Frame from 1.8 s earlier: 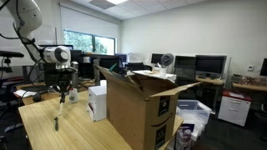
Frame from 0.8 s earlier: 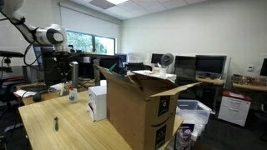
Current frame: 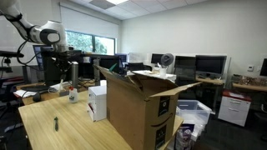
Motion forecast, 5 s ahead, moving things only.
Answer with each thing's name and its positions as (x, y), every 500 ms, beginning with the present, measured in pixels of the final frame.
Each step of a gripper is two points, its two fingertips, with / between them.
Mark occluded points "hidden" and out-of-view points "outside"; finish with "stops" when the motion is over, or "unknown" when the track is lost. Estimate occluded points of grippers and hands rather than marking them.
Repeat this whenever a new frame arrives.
white pen: (61, 85) (62, 82) (62, 79) (62, 77) (64, 77) (67, 77) (68, 78) (70, 79) (72, 80) (75, 80) (77, 80)
gripper: (65, 74)/(64, 74) (66, 71)/(65, 71) (65, 67)/(64, 67) (62, 64)/(62, 64) (64, 64)/(64, 64) (67, 64)/(66, 64) (69, 65)/(69, 65) (71, 67)/(71, 67) (73, 68)/(72, 68) (74, 68)/(74, 68) (78, 68)/(77, 68)

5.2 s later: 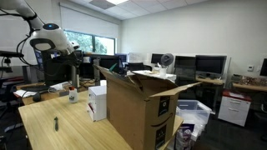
white pen: (78, 80) (77, 83) (76, 83) (75, 82) (75, 81) (74, 81) stops
gripper: (78, 68)/(77, 68) (77, 71)/(77, 70) (77, 71)/(76, 71) (76, 70)/(75, 70) (75, 69)/(74, 69) (73, 68)/(73, 68) (72, 69)/(72, 69) (71, 70)/(71, 70) (70, 71)/(70, 70) (71, 69)/(71, 69) (73, 68)/(73, 68)

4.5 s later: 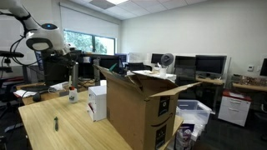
white pen: (70, 81) (72, 81) (73, 80) (74, 81) (74, 82) (73, 84) (73, 87) (74, 90) (74, 94) stops
gripper: (71, 69)/(71, 69) (74, 68)/(73, 68) (75, 68)/(74, 68) (75, 68)/(74, 68) (75, 70)/(74, 70) (73, 72)/(73, 72) (73, 74)/(72, 74) (73, 78)/(71, 78) (75, 79)/(69, 78) (78, 88)/(67, 88) (79, 95)/(66, 97)

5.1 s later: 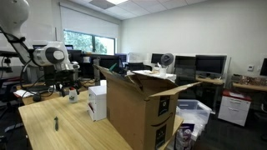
gripper: (78, 95)/(65, 97) (70, 94)/(56, 96) (71, 96)/(56, 99) (73, 102)/(57, 104) (73, 102)/(57, 105) (73, 102)/(57, 104) (73, 102)/(57, 104) (75, 103)/(59, 105) (76, 107)/(60, 109) (77, 107)/(61, 109) (76, 109)/(60, 111)

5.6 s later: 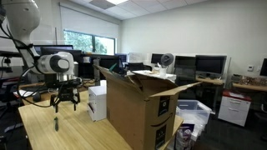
gripper: (74, 110)/(58, 112) (72, 112)/(55, 114) (70, 112)/(53, 115) (70, 112)/(53, 115) (69, 114)/(51, 117) (67, 117)/(50, 120) (64, 119)/(54, 121) (61, 119)/(56, 120) (61, 117)/(57, 118) (62, 112)/(60, 112) (64, 111)/(60, 112)

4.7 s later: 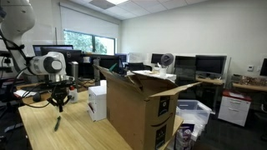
dark green pen: (58, 124) (58, 124) (58, 124) (58, 124) (58, 124) (59, 124) (61, 123) (60, 117) (61, 106) (62, 94) (63, 83)
gripper: (62, 111)/(61, 112) (66, 111)/(59, 112) (71, 112)/(58, 113) (71, 115)/(55, 117) (68, 117)/(57, 119) (66, 117)/(63, 118) (65, 117)/(63, 117) (64, 112)/(62, 112) (65, 102)/(62, 102) (66, 88)/(63, 88) (65, 80)/(62, 80)

